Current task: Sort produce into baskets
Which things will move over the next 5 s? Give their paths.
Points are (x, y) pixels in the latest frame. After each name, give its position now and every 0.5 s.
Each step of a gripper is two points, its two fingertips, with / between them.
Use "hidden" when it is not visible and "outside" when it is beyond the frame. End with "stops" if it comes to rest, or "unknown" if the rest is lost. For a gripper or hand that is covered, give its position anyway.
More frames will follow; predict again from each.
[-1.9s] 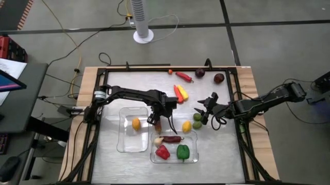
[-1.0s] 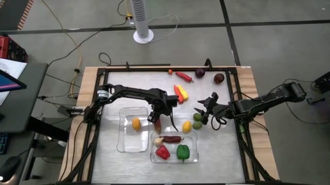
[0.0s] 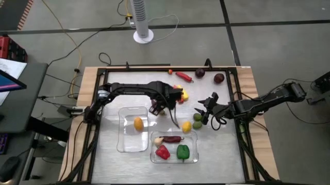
reddish-brown sweet potato: (159, 107) hidden hidden hidden (169, 135) (170, 149) stops
robot's left gripper: (164, 99)/(160, 105) (162, 106)/(158, 112) (160, 108)/(156, 112) (165, 107)/(162, 111) (176, 137)/(173, 141) (180, 126)/(175, 136) (183, 104)/(180, 112) (183, 94)/(181, 101) (181, 96)/(179, 102) stops

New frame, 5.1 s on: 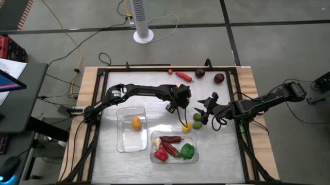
orange carrot: hidden (178, 94) hidden hidden hidden (177, 144) (171, 150) stops
green lime: (197, 117) (197, 117) (197, 117) (197, 117) (197, 117) (197, 117) (197, 117) (197, 117) (198, 117) (198, 116) (190, 113)
robot's left gripper: (183, 98)/(179, 103) (181, 96)/(177, 101) (179, 96)/(177, 100) (175, 102)/(173, 106) (178, 131)/(175, 135) (180, 142)/(177, 147) (182, 129)/(178, 139) (181, 127)/(177, 134) (171, 109)/(170, 115) (165, 86)/(166, 93) (153, 75)/(155, 83)
robot's right gripper: (194, 108)/(198, 101) (194, 108)/(198, 101) (194, 108)/(198, 101) (195, 107)/(199, 100) (195, 108)/(199, 100) (195, 108)/(199, 100) (195, 112)/(199, 104) (195, 115)/(199, 107) (193, 117)/(198, 108) (194, 117)/(198, 111) (190, 114)/(194, 109)

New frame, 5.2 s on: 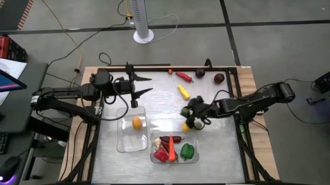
yellow corn cob: (184, 92) (184, 92) (184, 92) (183, 92) (183, 92) (183, 96) (181, 113) (179, 131) (178, 139) stops
green lime: (185, 112) (152, 120) (142, 127) (141, 129) stops
orange mango: (137, 123) (137, 123) (135, 122) (133, 121) (132, 121) stops
robot's left gripper: (152, 80)/(153, 88) (136, 81)/(138, 88) (134, 84)/(135, 91) (134, 84)/(135, 91) (135, 82)/(137, 89) (135, 82)/(137, 88) (135, 81)/(137, 88) (134, 80)/(137, 87) (136, 80)/(138, 86) (139, 79)/(141, 86) (139, 79)/(141, 86)
robot's right gripper: (180, 114)/(183, 108) (146, 123)/(147, 115) (136, 127)/(135, 117) (162, 105)/(165, 96) (178, 95)/(183, 88) (181, 95)/(186, 90) (180, 100)/(183, 96) (179, 137)/(179, 130) (182, 140)/(184, 129) (211, 120)/(216, 110) (200, 129)/(204, 117)

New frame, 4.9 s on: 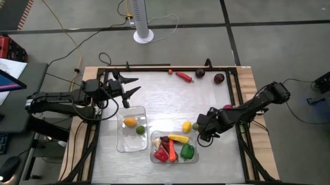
dull green lime: (197, 126) (197, 126) (198, 125) (187, 120) (166, 119) (142, 127) (133, 144) (127, 131) (126, 128) stops
robot's left gripper: (139, 79)/(141, 86) (139, 79)/(141, 86) (138, 79)/(141, 86) (138, 79)/(141, 86) (133, 81)/(135, 88) (132, 81)/(134, 88) (131, 80)/(133, 87) (131, 80)/(134, 87) (132, 81)/(134, 88) (132, 81)/(134, 88) (134, 83)/(136, 90)
robot's right gripper: (201, 129)/(206, 118) (195, 131)/(198, 121) (197, 128)/(199, 121) (195, 122)/(197, 116) (164, 123)/(164, 116) (140, 129)/(139, 120) (165, 122)/(166, 110) (188, 128)/(190, 118) (184, 131)/(185, 121) (185, 129)/(186, 119) (189, 131)/(188, 120)

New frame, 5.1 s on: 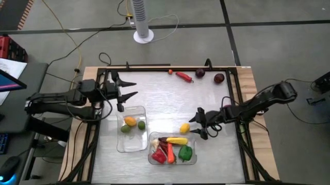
yellow lemon: (185, 128) (185, 128) (185, 128) (185, 127) (184, 120) (163, 114) (141, 118) (134, 126) (135, 131) stops
robot's left gripper: (136, 84)/(138, 91) (144, 83)/(146, 89) (143, 81)/(145, 88) (143, 82)/(145, 88) (141, 78)/(143, 85) (145, 79)/(147, 87) (134, 83)/(135, 91) stops
robot's right gripper: (189, 131)/(189, 121) (188, 129)/(186, 118) (184, 132)/(180, 122) (183, 134)/(180, 125) (182, 125)/(180, 118) (161, 120)/(160, 111) (140, 123)/(138, 114) (146, 118)/(145, 108) (187, 104)/(191, 96) (218, 110)/(222, 101) (227, 115)/(232, 103)

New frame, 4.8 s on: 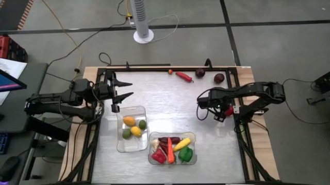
red pomegranate: (228, 110) (228, 109) (214, 112) (189, 117) (165, 121) (145, 124) (129, 126) stops
bright red chili pepper: (184, 77) (184, 77) (184, 77) (184, 77) (184, 77) (184, 77) (184, 77) (184, 77) (184, 77) (184, 77) (182, 83)
robot's right gripper: (226, 114)/(230, 103) (229, 114)/(233, 102) (229, 113)/(232, 103) (197, 113)/(201, 104) (164, 127)/(165, 116) (146, 127)/(146, 116) (151, 119)/(152, 106) (171, 96)/(175, 86) (184, 83)/(191, 76) (185, 82)/(191, 76) (186, 80)/(189, 77)

